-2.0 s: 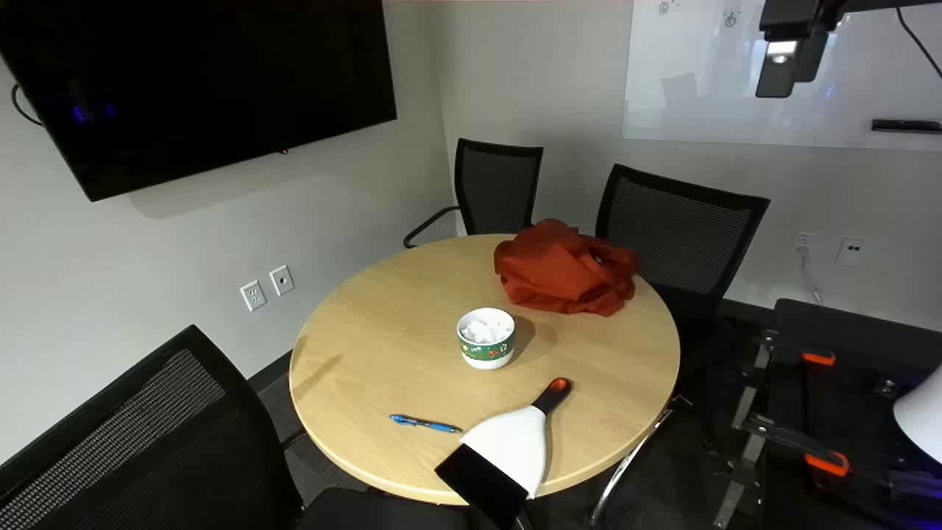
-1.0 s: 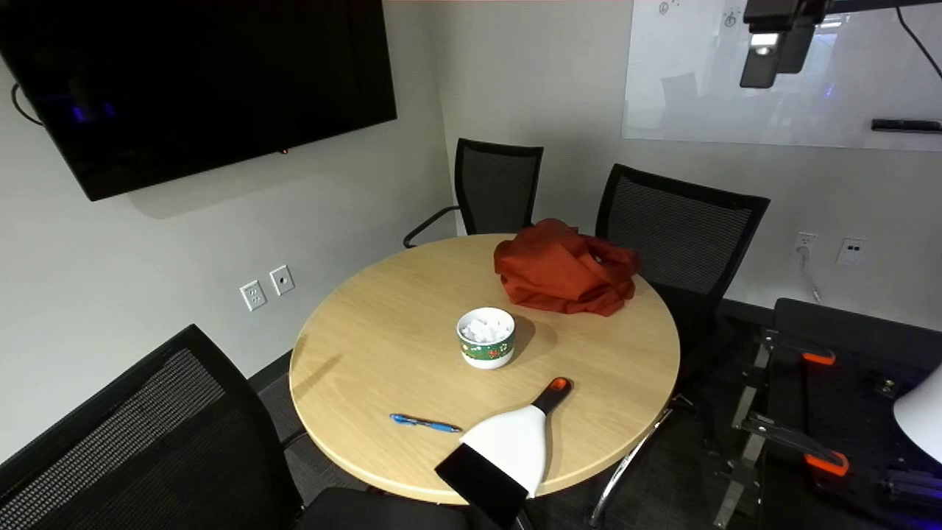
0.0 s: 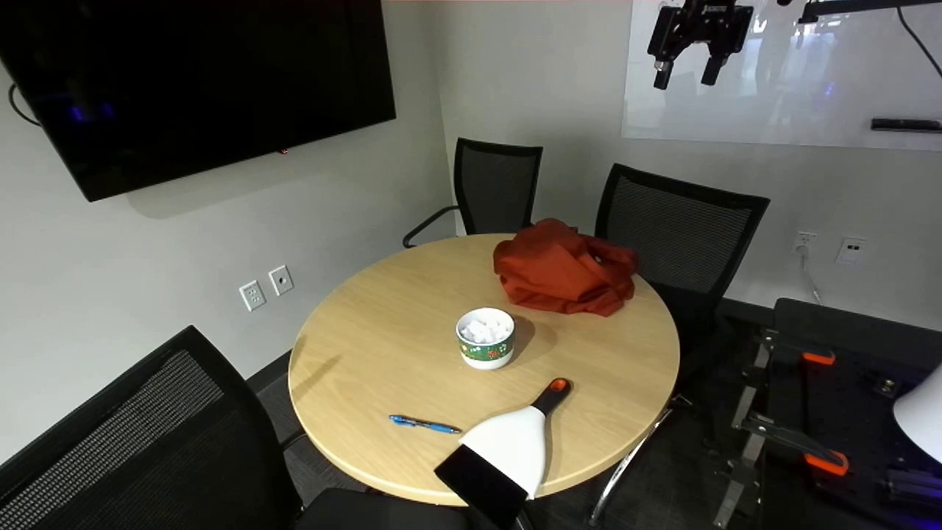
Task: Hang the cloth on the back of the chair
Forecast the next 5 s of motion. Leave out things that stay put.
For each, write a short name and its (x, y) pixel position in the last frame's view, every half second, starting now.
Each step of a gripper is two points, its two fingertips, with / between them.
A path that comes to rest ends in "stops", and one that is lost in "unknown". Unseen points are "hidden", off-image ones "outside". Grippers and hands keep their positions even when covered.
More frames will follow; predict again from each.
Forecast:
gripper: (703, 84)/(661, 87) (699, 92)/(657, 96) (676, 128)/(632, 127) (654, 166)/(613, 168) (643, 161)/(604, 164) (614, 170)/(581, 180) (610, 174)/(578, 185) (605, 181)/(574, 188) (599, 211)/(568, 213) (588, 231)/(557, 229) (576, 234)/(550, 232)

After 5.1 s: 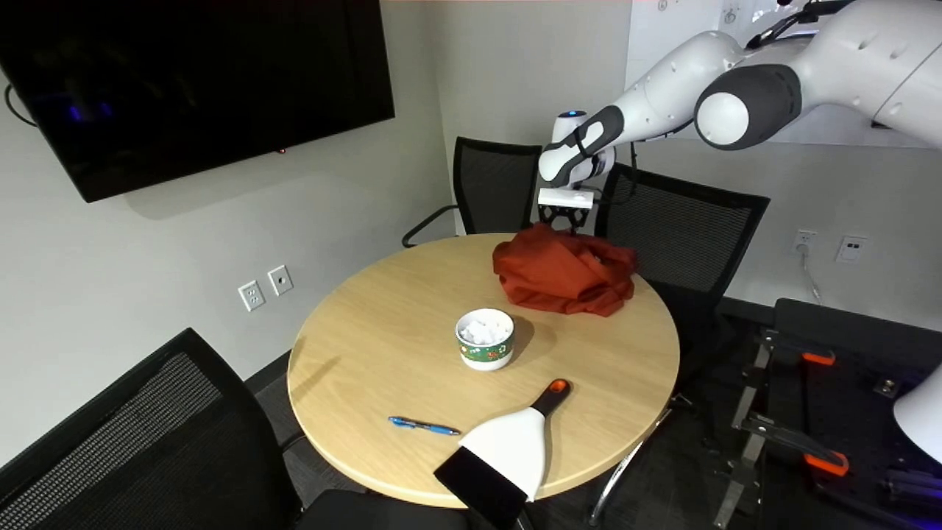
red cloth: (565, 271) (565, 271) (568, 265) (571, 258) (575, 250) (580, 239) (601, 205) (623, 178) (646, 155) (665, 162) (684, 174)
gripper: (572, 236)/(550, 234) (562, 237)/(558, 236) (571, 201)/(570, 201) (597, 156)/(596, 156) (611, 154)/(610, 154) (611, 120)/(610, 120) (626, 55)/(625, 55) (644, 20)/(643, 21) outside outside outside

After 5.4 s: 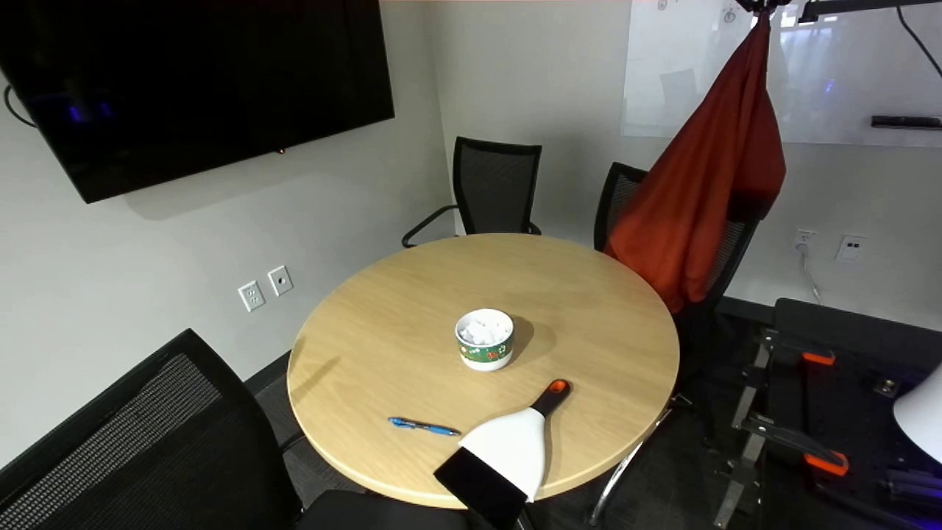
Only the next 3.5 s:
red cloth: (699, 184) (694, 202) (687, 213) (680, 225) (675, 234) stops
gripper: (762, 24)/(760, 24) (738, 59)/(737, 59) (722, 77)/(720, 78) (713, 112)/(712, 113) (725, 122)/(713, 125) (699, 95)/(665, 104) (643, 90)/(608, 103) unknown

